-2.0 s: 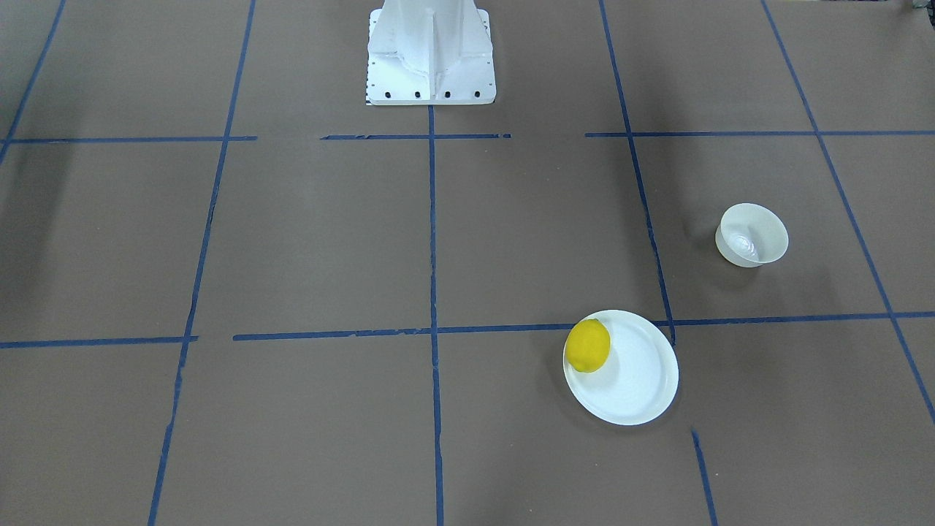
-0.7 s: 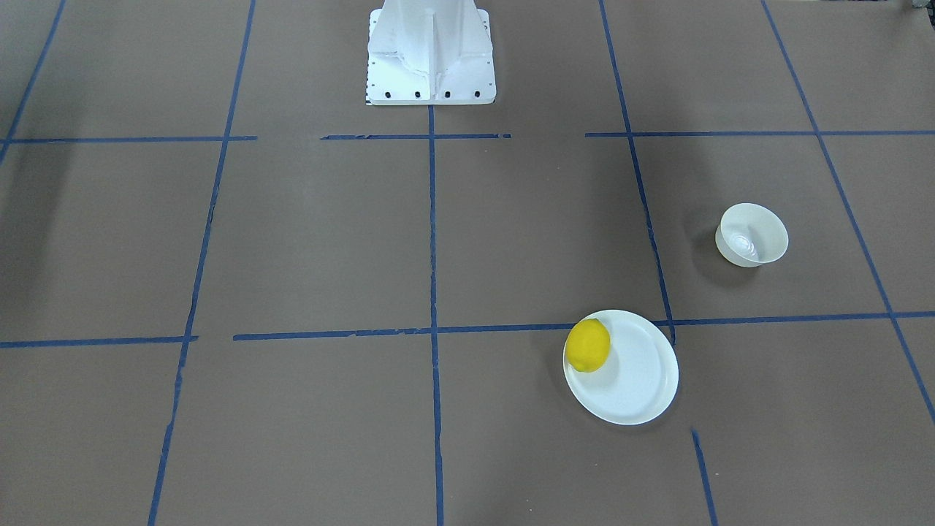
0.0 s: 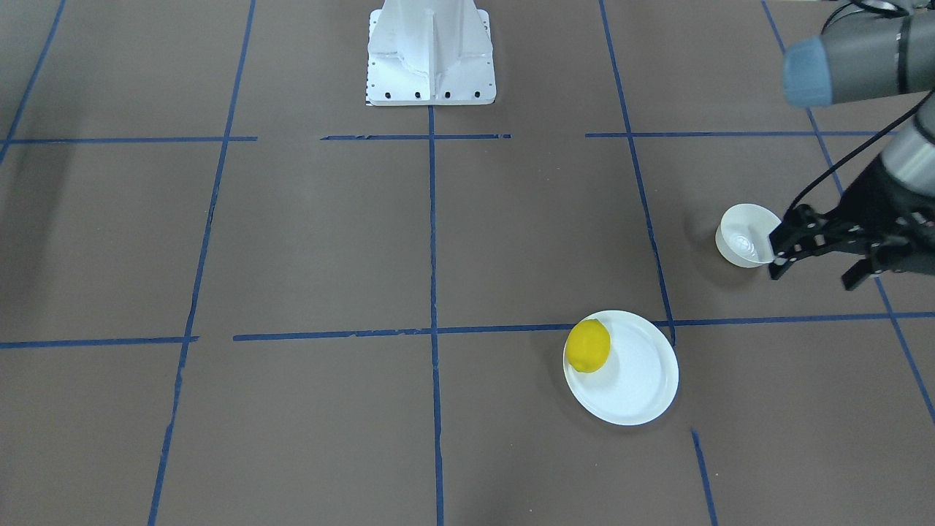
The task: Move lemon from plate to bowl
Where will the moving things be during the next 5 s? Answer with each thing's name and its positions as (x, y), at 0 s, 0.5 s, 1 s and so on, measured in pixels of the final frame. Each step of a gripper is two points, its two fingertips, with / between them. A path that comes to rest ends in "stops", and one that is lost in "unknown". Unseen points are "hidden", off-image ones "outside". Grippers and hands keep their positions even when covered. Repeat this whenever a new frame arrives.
yellow lemon: (587, 346) (587, 346) (587, 346) (587, 346) (587, 346) (587, 346) (600, 354) (654, 351) (733, 317) (778, 257) (787, 228)
robot's left gripper: (844, 286)/(774, 276) (721, 335)/(656, 331) (657, 357)/(599, 355) (622, 349)/(567, 345) (618, 353)/(564, 348) (612, 350)/(560, 344) (608, 352)/(568, 348) (666, 355)/(622, 357) (765, 298)/(721, 309) (812, 224)/(773, 235) (791, 216)/(758, 226)

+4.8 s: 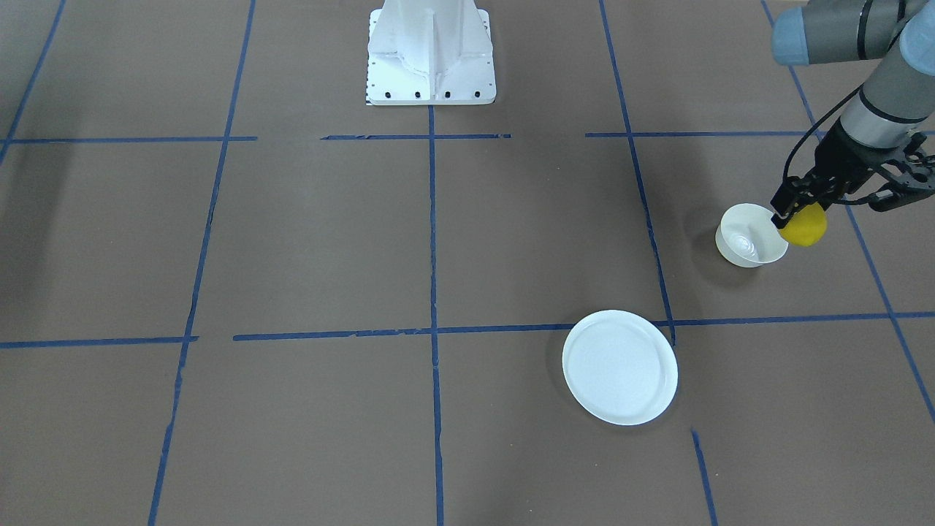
yellow lemon: (802, 224) (770, 233) (765, 239) (755, 237) (745, 234) stops
robot's left gripper: (811, 215)/(776, 226) (776, 223)/(744, 233) (772, 230)/(741, 240) (775, 226)/(734, 237) (838, 226)/(786, 231) outside outside stops

